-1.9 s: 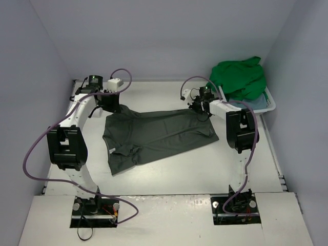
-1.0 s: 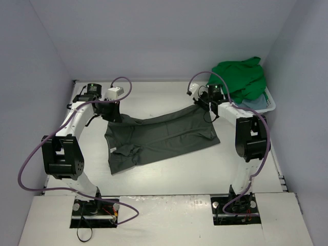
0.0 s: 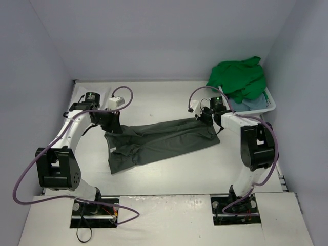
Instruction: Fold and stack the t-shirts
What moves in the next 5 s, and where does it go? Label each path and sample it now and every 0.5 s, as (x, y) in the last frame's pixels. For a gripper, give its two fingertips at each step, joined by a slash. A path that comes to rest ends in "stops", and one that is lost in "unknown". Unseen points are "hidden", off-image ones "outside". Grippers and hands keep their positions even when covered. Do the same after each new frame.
robot's left gripper: (122, 134)/(122, 134) (122, 139)/(122, 139) (122, 143)/(122, 143) (122, 145)/(122, 145) (121, 146)/(121, 146) (118, 148)/(120, 149) (119, 149)/(122, 152) (121, 143)/(121, 143) (126, 141)/(126, 141) (133, 150)/(133, 150) (132, 159)/(132, 159)
robot's right gripper: (203, 121)/(203, 121) (205, 121)/(205, 121) (210, 120)/(210, 120) (211, 124)/(211, 124) (212, 127)/(212, 127) (210, 129)/(211, 128) (211, 134)/(212, 132) (212, 131)/(213, 129) (209, 129)/(209, 128) (205, 134)/(205, 134) (206, 142)/(206, 142)

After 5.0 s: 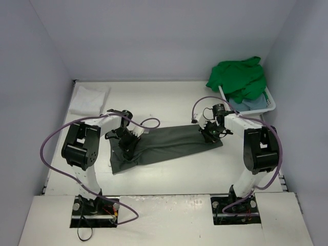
dark grey t-shirt: (159, 146) (159, 146) (158, 145) (158, 144) (158, 144) (158, 142) (163, 139) (162, 136) (162, 135) (163, 136) (165, 136)
robot's left gripper: (132, 159)/(132, 159) (132, 160)/(132, 160) (132, 151)/(132, 151) (131, 152)/(131, 152) (130, 157)/(130, 157) (130, 152)/(130, 152) (132, 137)/(132, 137) (134, 119)/(134, 119) (139, 113)/(141, 114) (144, 112)/(147, 114) (136, 104)/(142, 107)
robot's right gripper: (206, 143)/(206, 143) (206, 143)/(206, 143) (201, 131)/(201, 131) (195, 132)/(195, 132) (193, 138)/(193, 138) (191, 139)/(191, 139) (190, 147)/(190, 147) (179, 162)/(179, 162) (167, 172)/(167, 172) (165, 163)/(165, 163) (172, 140)/(172, 140)

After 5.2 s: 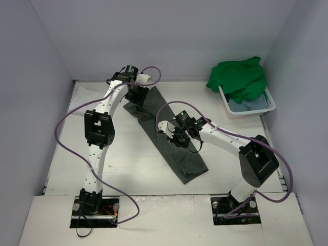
dark grey t-shirt: (166, 136) (166, 136) (166, 136) (165, 137) (163, 137) (163, 137) (163, 137) (163, 137) (160, 134) (158, 132) (157, 132)
robot's left gripper: (137, 104)/(142, 107) (145, 109)/(145, 109) (147, 117)/(147, 117) (140, 122)/(140, 122) (141, 108)/(141, 108) (146, 116)/(146, 116) (147, 127)/(147, 127) (147, 126)/(147, 126) (147, 120)/(147, 120) (148, 112)/(151, 113) (148, 111)/(156, 114)
robot's right gripper: (177, 146)/(177, 146) (180, 150)/(180, 150) (180, 150)/(180, 150) (180, 150)/(180, 150) (180, 151)/(180, 151) (180, 151)/(180, 151) (180, 151)/(180, 151) (180, 151)/(180, 151) (170, 163)/(170, 163) (161, 160)/(161, 160) (160, 158)/(160, 158)

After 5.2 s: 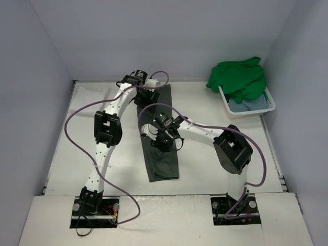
robot's left gripper: (146, 109)/(154, 112) (114, 100)/(124, 105) (93, 125)/(104, 127) (93, 129)/(104, 129) (94, 132)/(104, 131) (94, 133)/(104, 133) (95, 136)/(105, 137) stops
robot's right gripper: (163, 151)/(163, 147) (179, 129)/(185, 119) (187, 131)/(193, 123) (183, 136)/(189, 127) (168, 160)/(171, 147) (170, 168)/(170, 155) (173, 167)/(175, 154) (173, 168)/(174, 155) (171, 176)/(170, 160) (167, 182)/(165, 167) (163, 180)/(161, 167)

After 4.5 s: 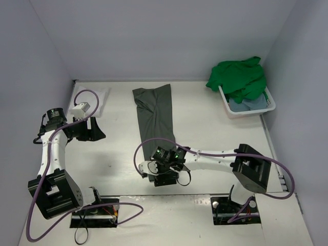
dark grey t-shirt: (157, 132) (157, 132) (157, 132) (157, 133) (157, 133) (156, 128) (156, 127) stops
robot's right gripper: (167, 181)/(164, 166) (164, 180)/(161, 167) (161, 176)/(160, 172) (164, 176)/(164, 176) (159, 172)/(159, 172) (156, 148)/(156, 148) (154, 137)/(154, 137) (156, 131)/(155, 129) (152, 127)/(153, 123) (156, 121)/(158, 116) (154, 148)/(155, 138)

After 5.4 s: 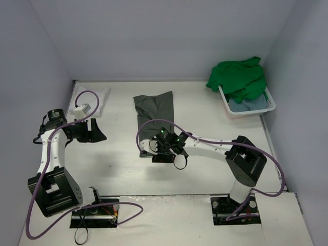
dark grey t-shirt: (156, 125) (156, 125) (155, 125) (155, 125) (157, 127) (160, 135) (159, 141) stops
robot's left gripper: (98, 139)/(106, 140) (98, 140)/(107, 140) (98, 140)/(107, 140) (98, 140)/(107, 140) (99, 140)/(107, 140) (98, 140)/(107, 140) (98, 140)/(107, 140) (98, 140)/(107, 140) (100, 139)/(107, 139) (139, 109)/(139, 109) (153, 128)/(153, 128)
robot's right gripper: (164, 159)/(164, 148) (161, 158)/(161, 147) (156, 154)/(156, 145) (154, 151)/(154, 150) (160, 154)/(160, 154) (162, 156)/(162, 156) (158, 149)/(158, 149) (157, 130)/(157, 130) (155, 127)/(155, 127) (156, 128)/(156, 128) (155, 138)/(155, 138)

